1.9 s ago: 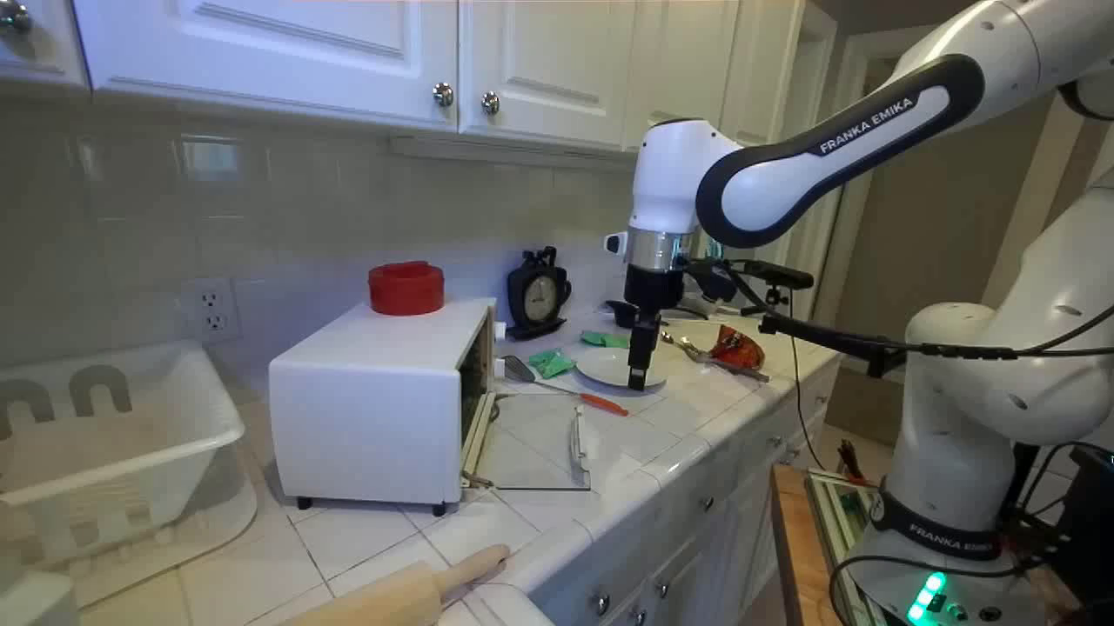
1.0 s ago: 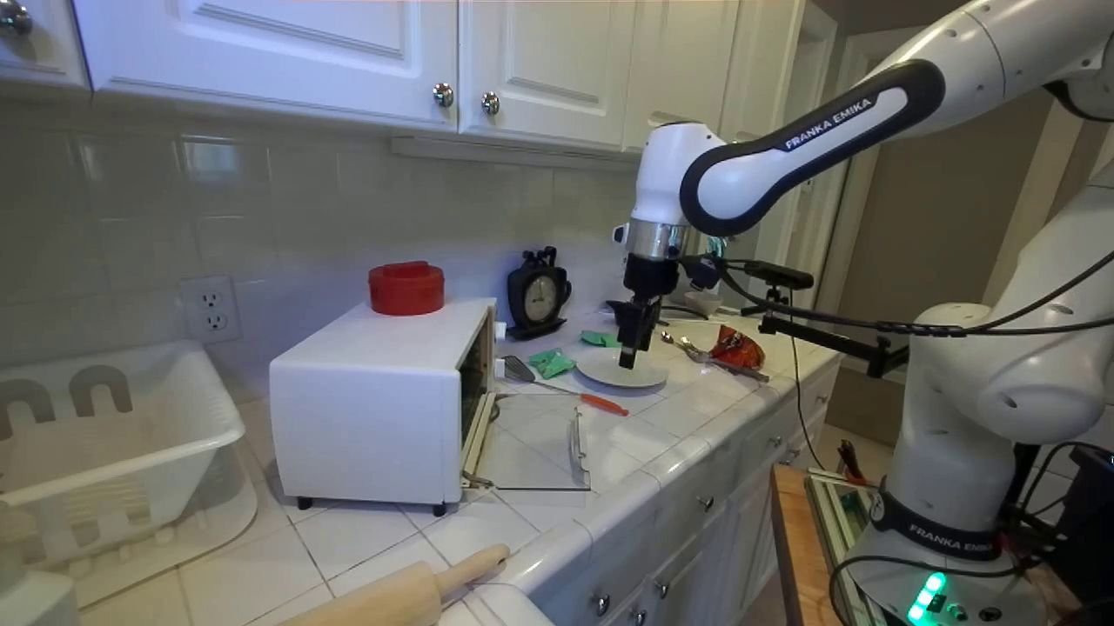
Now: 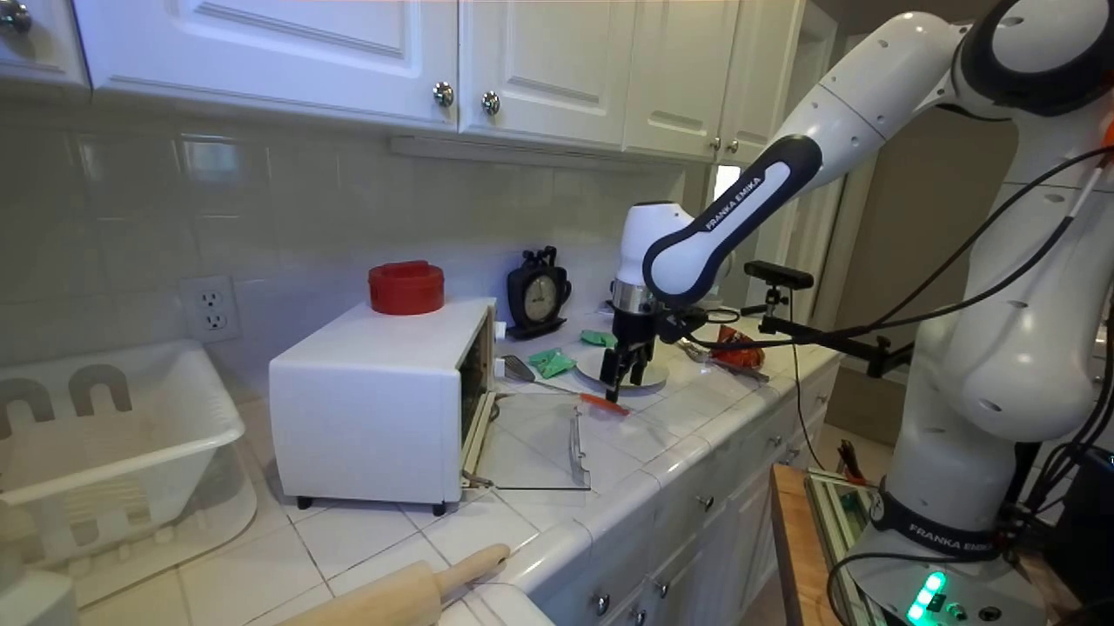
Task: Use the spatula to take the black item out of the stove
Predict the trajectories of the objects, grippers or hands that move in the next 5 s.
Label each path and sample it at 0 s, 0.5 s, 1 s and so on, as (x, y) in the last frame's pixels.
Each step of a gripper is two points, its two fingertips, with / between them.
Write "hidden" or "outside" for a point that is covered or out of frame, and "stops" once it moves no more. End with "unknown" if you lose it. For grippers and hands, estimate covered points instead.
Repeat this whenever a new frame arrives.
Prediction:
spatula with orange handle: (562, 388) (562, 388) (562, 388) (562, 388) (562, 388) (562, 388) (562, 388) (564, 387) (594, 373) (627, 364) (626, 373)
gripper: (635, 384)/(612, 400) (643, 387)/(620, 403) (639, 391)/(618, 408) (630, 394)/(615, 409) (627, 402)/(616, 412) (622, 407)/(619, 410) (623, 408)/(618, 413) (622, 407)/(619, 411) (650, 379)/(646, 383) (702, 363)/(700, 368) (713, 356)/(714, 363)

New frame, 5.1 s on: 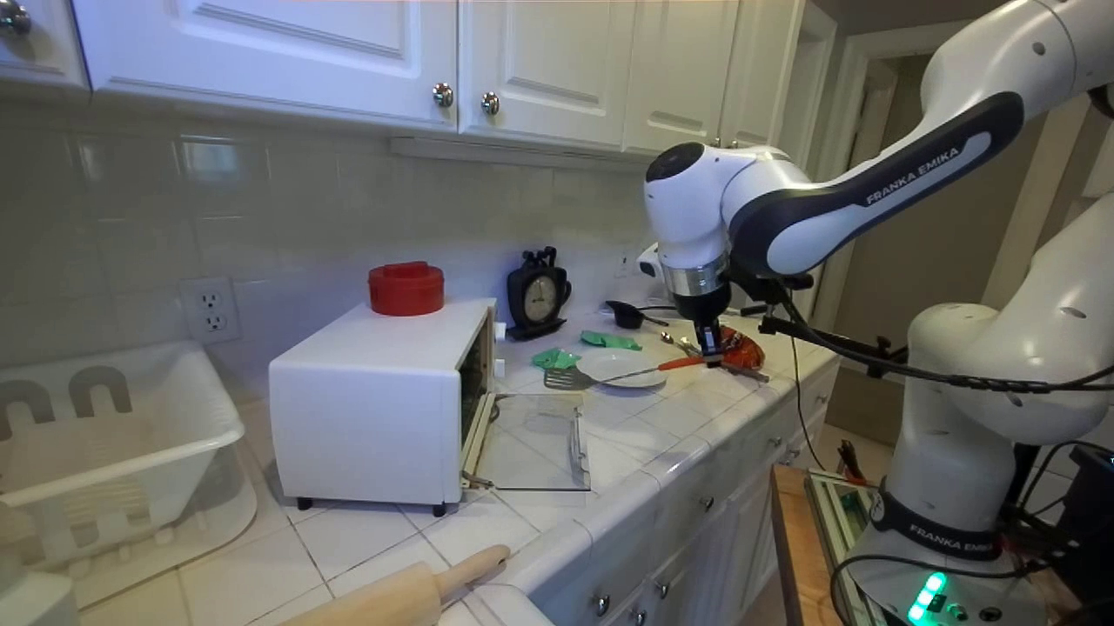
spatula with orange handle: (625, 374) (607, 382) (580, 376) (570, 390) (552, 402) (527, 402) (517, 403) (511, 402) (498, 403) (485, 405) (484, 405)
gripper: (711, 355)/(712, 362) (697, 354)/(700, 362) (679, 347)/(682, 354) (662, 357)/(665, 365) (643, 368)/(646, 376) (617, 369)/(620, 376) (609, 370)/(611, 377) (606, 369)/(609, 376) (591, 372)/(593, 379) (581, 374)/(582, 381) (586, 361)/(588, 368)

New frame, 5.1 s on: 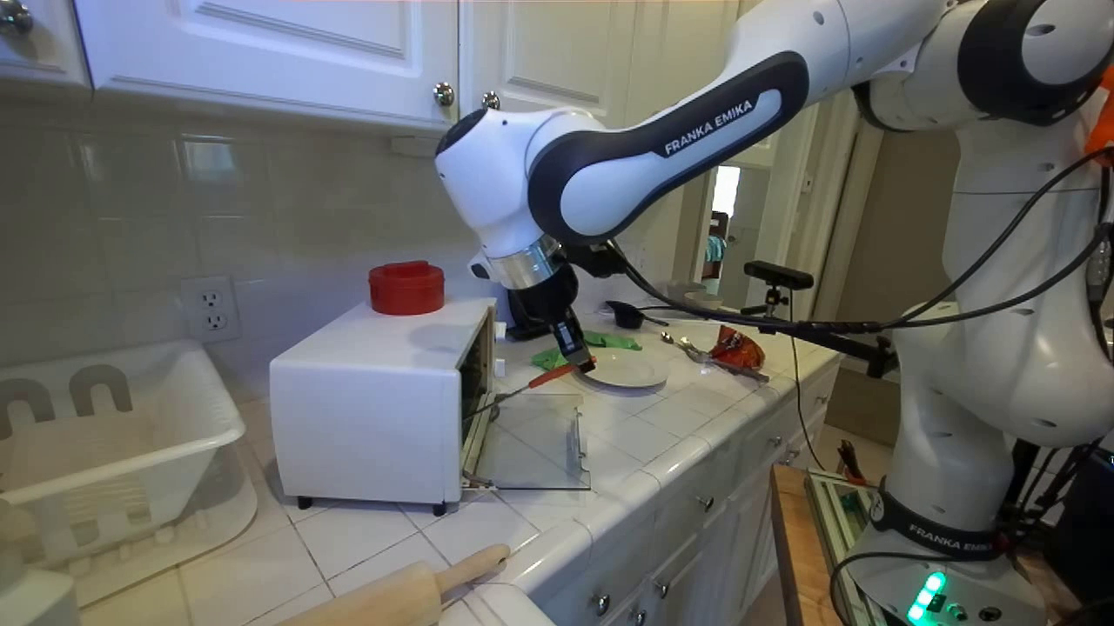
spatula with orange handle: (484, 405) (471, 405) (456, 404) (445, 405) (433, 408) (421, 410) (413, 412) (416, 409) (436, 400) (464, 392) (497, 388)
gripper: (585, 360)/(587, 367) (570, 361)/(572, 368) (557, 364)/(558, 371) (547, 370)/(549, 377) (541, 377)/(542, 384) (525, 380)/(526, 387) (510, 382)/(511, 390) (515, 380)/(516, 388) (537, 368)/(537, 376) (559, 359)/(560, 366) (580, 353)/(580, 360)

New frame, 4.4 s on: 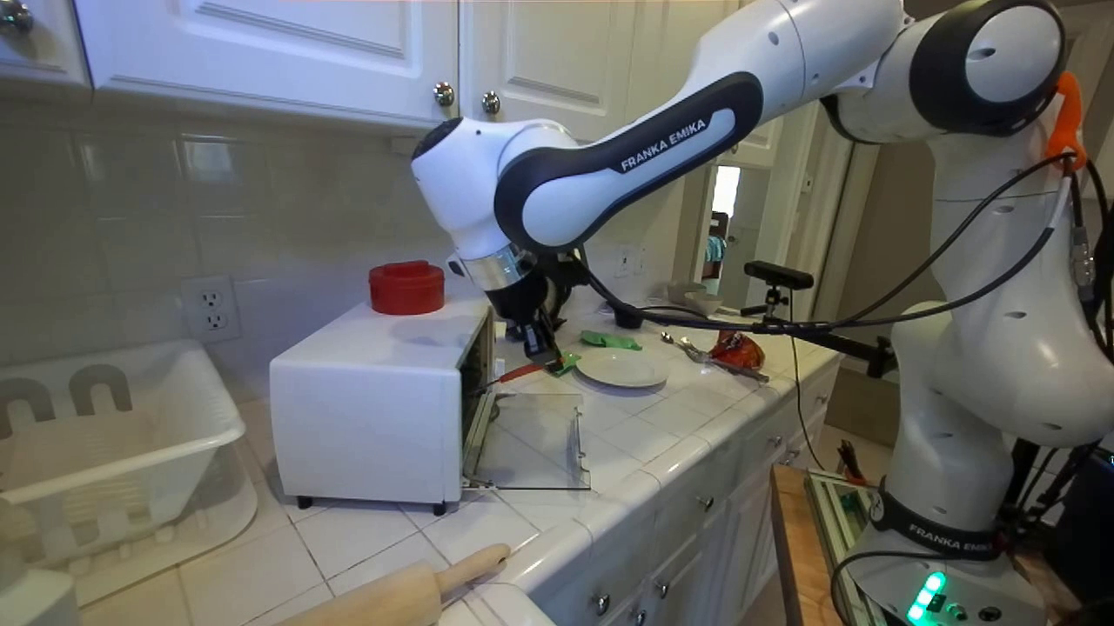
spatula with orange handle: (458, 393) (491, 389) (524, 384) (557, 377) (593, 359) (627, 343) (640, 356) (651, 369) (646, 367) (641, 365) (619, 360)
black measuring cup: hidden hidden hidden (499, 370) (543, 348) (584, 330) (600, 346) (614, 361) stops
gripper: (555, 360)/(556, 367) (575, 354)/(576, 361) (602, 349)/(603, 356) (649, 360)/(649, 366) (686, 353)/(685, 359) (704, 338)/(701, 342) (712, 349)/(709, 352) (718, 368)/(713, 371) (712, 367)/(706, 369) (699, 369)/(694, 370) (675, 366)/(670, 368)

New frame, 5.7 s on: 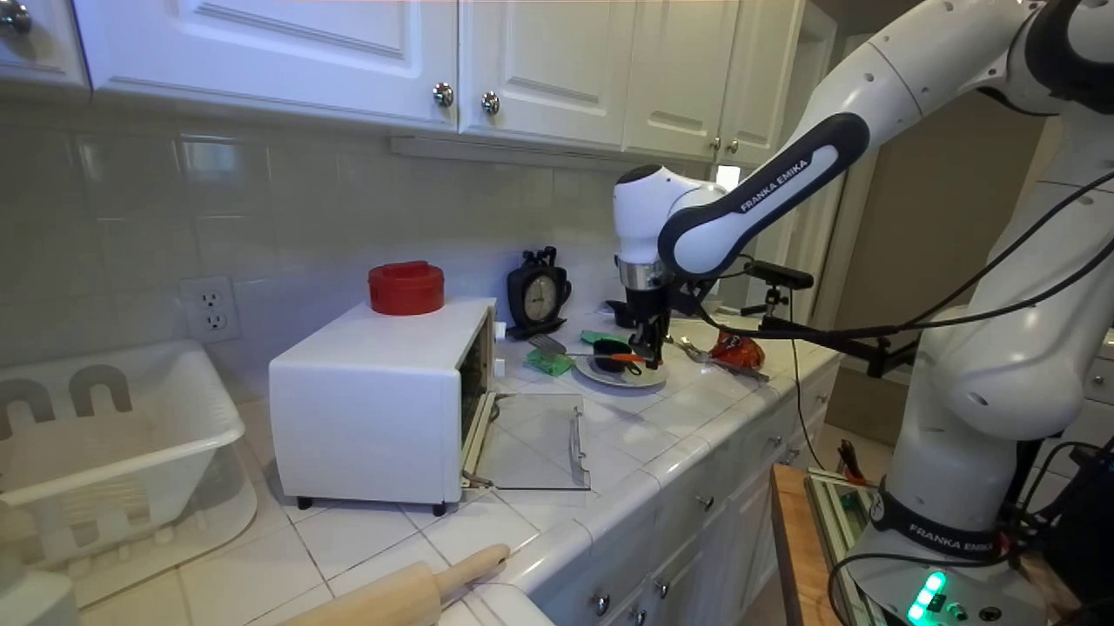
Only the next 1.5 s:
spatula with orange handle: (588, 353) (582, 371) (571, 383) (572, 387)
gripper: (656, 361)/(652, 366) (647, 377)/(645, 383) (639, 388)/(637, 394) (630, 374)/(621, 395)

